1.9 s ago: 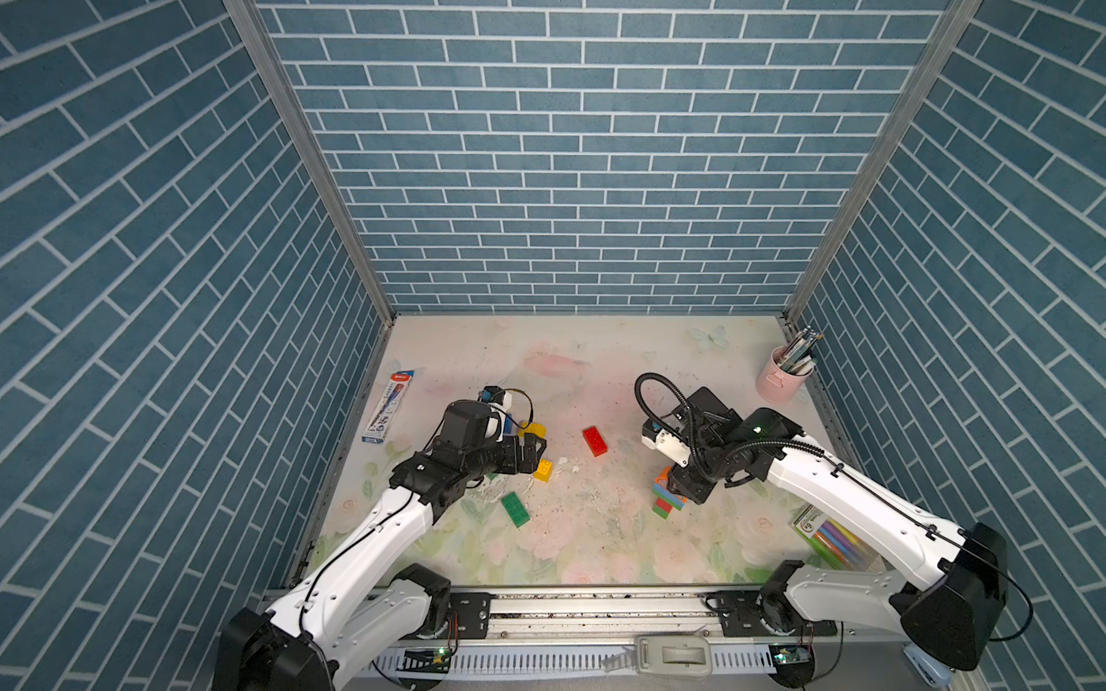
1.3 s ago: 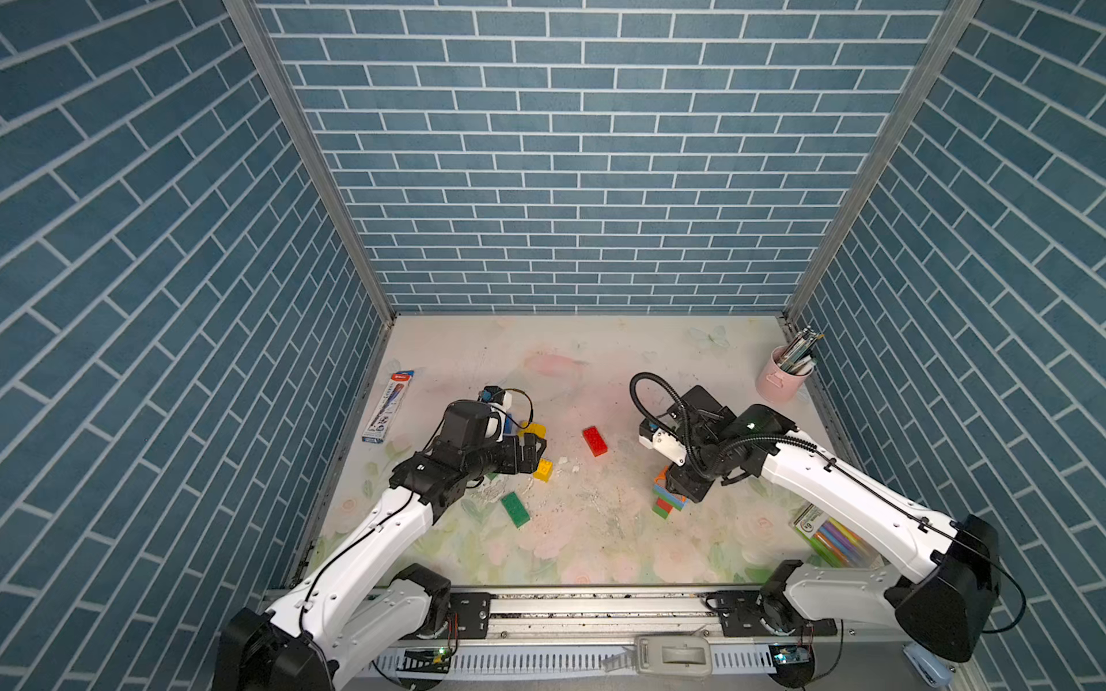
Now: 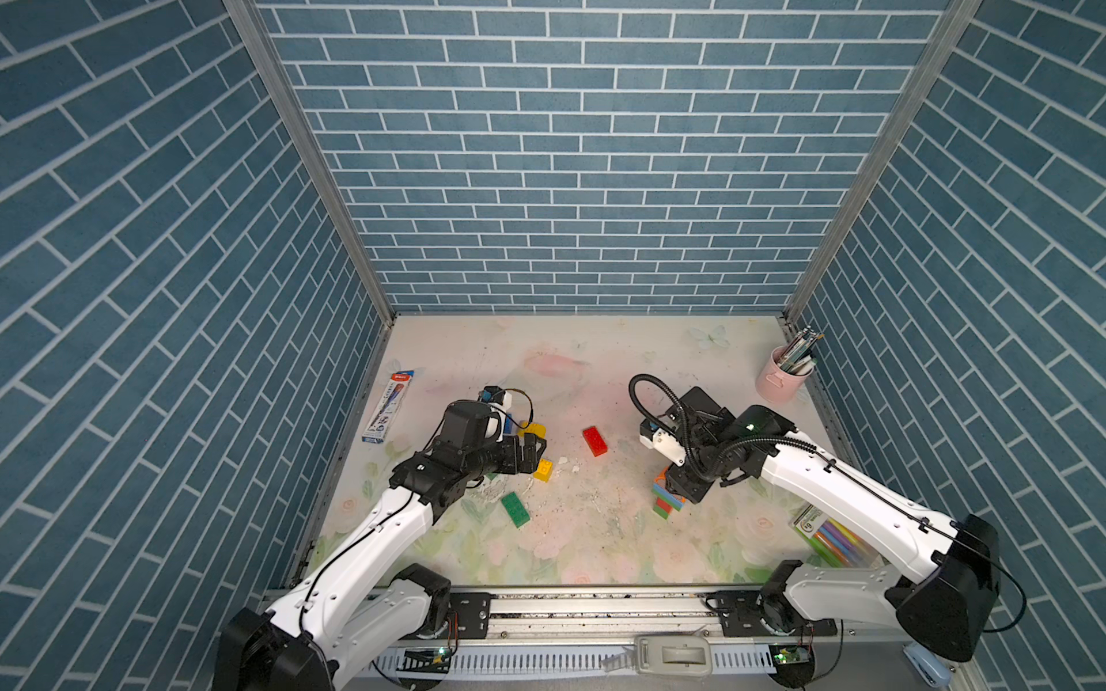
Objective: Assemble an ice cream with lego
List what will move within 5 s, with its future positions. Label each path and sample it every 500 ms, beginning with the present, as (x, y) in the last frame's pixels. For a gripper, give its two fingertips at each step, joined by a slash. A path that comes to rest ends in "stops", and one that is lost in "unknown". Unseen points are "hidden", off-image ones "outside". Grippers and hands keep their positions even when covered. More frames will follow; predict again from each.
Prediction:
multicolor lego ice cream assembly: (667, 492) (663, 494) (656, 497) (649, 503) (641, 509) (639, 514) (638, 521) (640, 526) stops
robot's left gripper: (506, 441)/(546, 444) (506, 440)/(545, 443) (505, 442)/(545, 445) (508, 444)/(548, 448) (507, 445)/(547, 450) (522, 454)/(562, 462) (557, 494)/(593, 515) (585, 530)/(620, 562) (595, 518)/(633, 544) (604, 517)/(641, 545) (613, 514)/(653, 545)
robot's right gripper: (669, 489)/(678, 478) (664, 487)/(673, 476) (654, 489)/(663, 478) (644, 499)/(653, 487) (634, 505)/(641, 492) (634, 512)/(640, 498) (634, 521)/(639, 506) (635, 525)/(640, 509) (638, 530)/(642, 513) stops

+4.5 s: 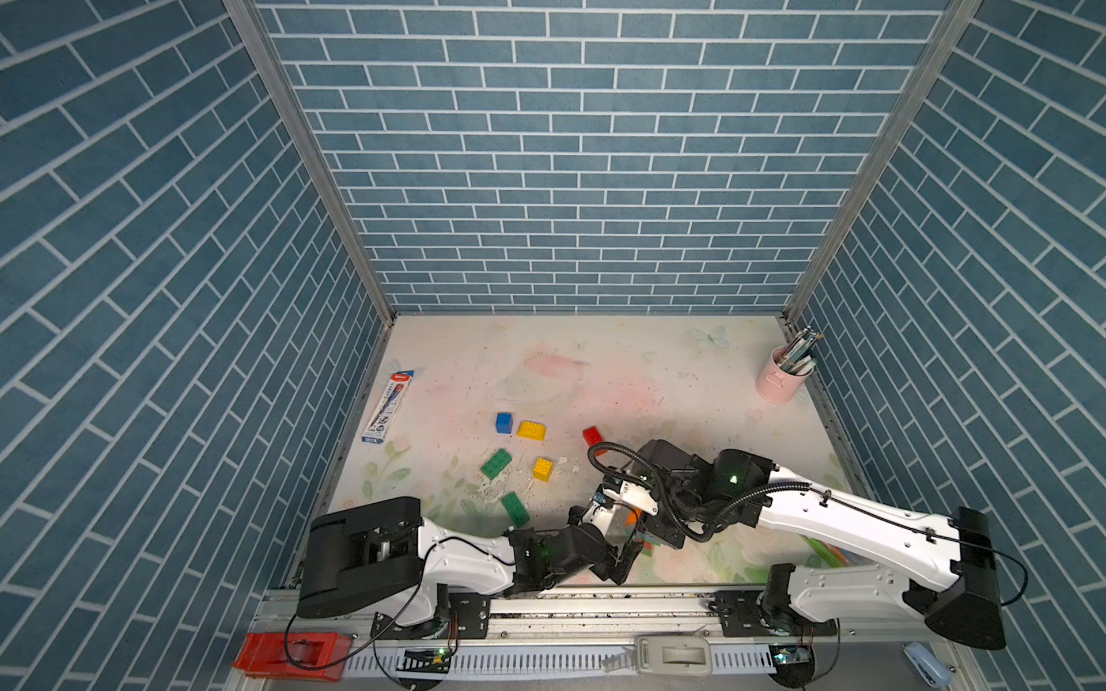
multicolor lego ice cream assembly: (641, 532) (641, 532) (641, 530) (641, 526) (640, 519) (638, 513) (637, 509) (635, 505) stops
robot's left gripper: (604, 517)/(641, 545) (613, 514)/(653, 545) (615, 510)/(656, 538) (607, 502)/(650, 528) (604, 501)/(646, 527) (603, 500)/(645, 526) (599, 498)/(641, 524) (598, 494)/(640, 520) (598, 498)/(641, 527) (568, 506)/(612, 533) (560, 504)/(604, 530)
robot's right gripper: (640, 529)/(645, 513) (642, 529)/(648, 512) (644, 524)/(651, 508) (642, 518)/(649, 502) (641, 514)/(649, 499) (640, 512)/(647, 497) (635, 508)/(641, 493) stops

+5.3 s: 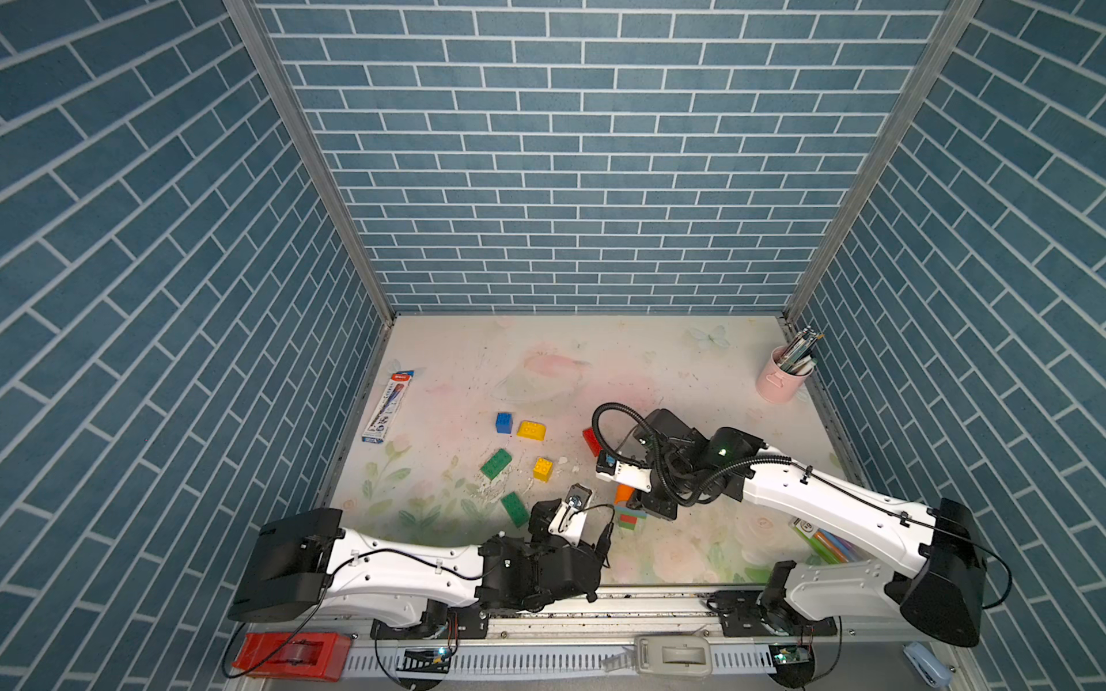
robot's left gripper: (562, 502)/(607, 527) (560, 499)/(604, 524) (557, 499)/(602, 525) (552, 491)/(597, 515) (549, 491)/(594, 515) (550, 491)/(595, 516) (545, 490)/(590, 515) (533, 486)/(577, 511) (524, 489)/(568, 515) stops
robot's right gripper: (631, 508)/(633, 492) (630, 507)/(632, 490) (642, 529)/(644, 490) (642, 521)/(657, 473) (640, 519)/(659, 474) (645, 514)/(666, 470) (638, 518)/(662, 474) (628, 509)/(669, 477) (612, 502)/(657, 481) (610, 504)/(651, 491) (614, 501)/(647, 492)

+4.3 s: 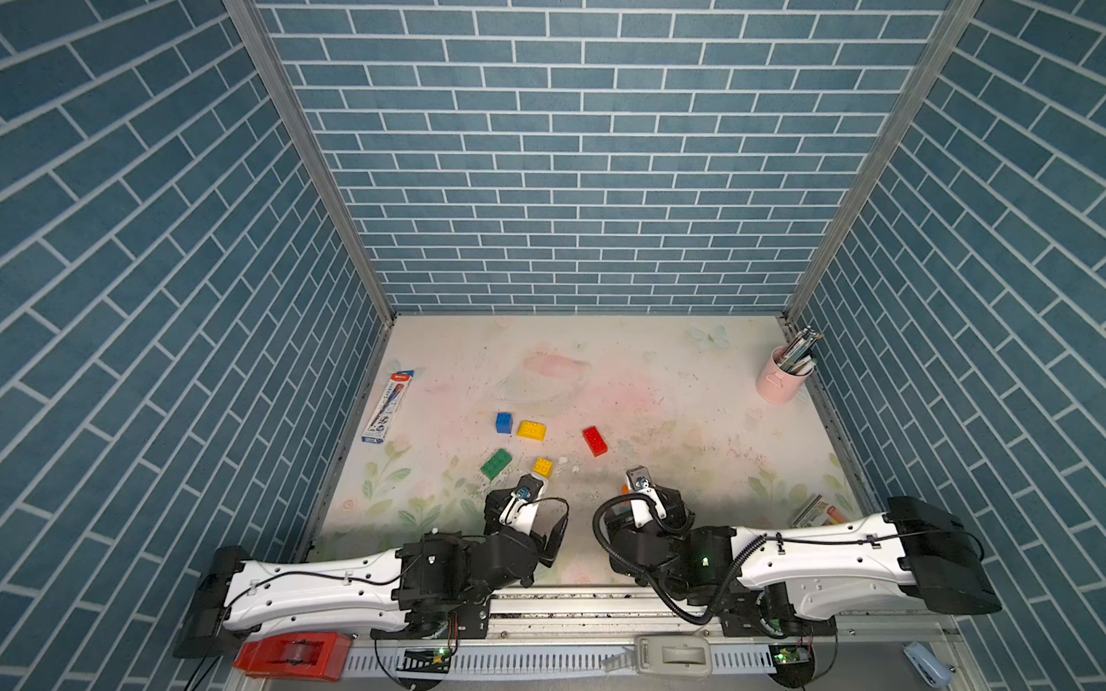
multicolor lego ice cream assembly: (631, 504) (631, 504) (631, 504) (649, 492) (667, 480) (684, 468) (689, 479) (691, 489) stops
robot's left gripper: (522, 490)/(566, 516) (519, 492)/(563, 518) (516, 492)/(560, 517) (512, 484)/(556, 506) (518, 472)/(562, 492) (525, 467)/(567, 486) (528, 466)/(569, 485) (528, 466)/(570, 484) (524, 467)/(566, 485) (510, 468)/(554, 482) (530, 457)/(569, 469)
robot's right gripper: (608, 506)/(652, 489) (613, 502)/(648, 492) (618, 500)/(651, 490) (651, 435)/(683, 433) (655, 437)/(683, 436) (665, 453)/(693, 455) (669, 466)/(696, 468) (672, 478)/(700, 480) (667, 482)/(706, 486) (674, 457)/(713, 455) (668, 448)/(706, 444)

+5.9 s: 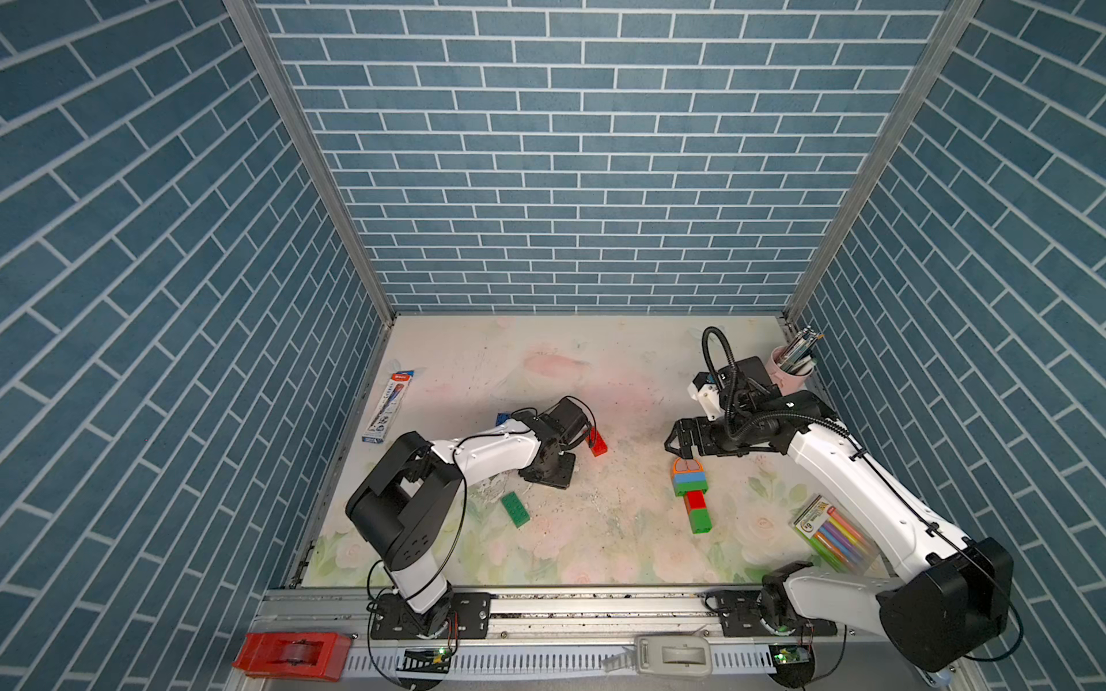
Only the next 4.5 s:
small blue square brick: (503, 422) (503, 422) (503, 422) hidden (503, 422) (503, 422) (503, 422) (513, 427) (533, 440) (553, 461)
robot's left gripper: (544, 476)/(563, 480) (551, 480)/(566, 482) (544, 479)/(570, 479) (520, 436)/(560, 439) (500, 414)/(531, 415) (495, 412)/(523, 412) (497, 417)/(517, 417) (498, 422)/(512, 422) (532, 438)/(548, 439) (547, 456)/(563, 456)

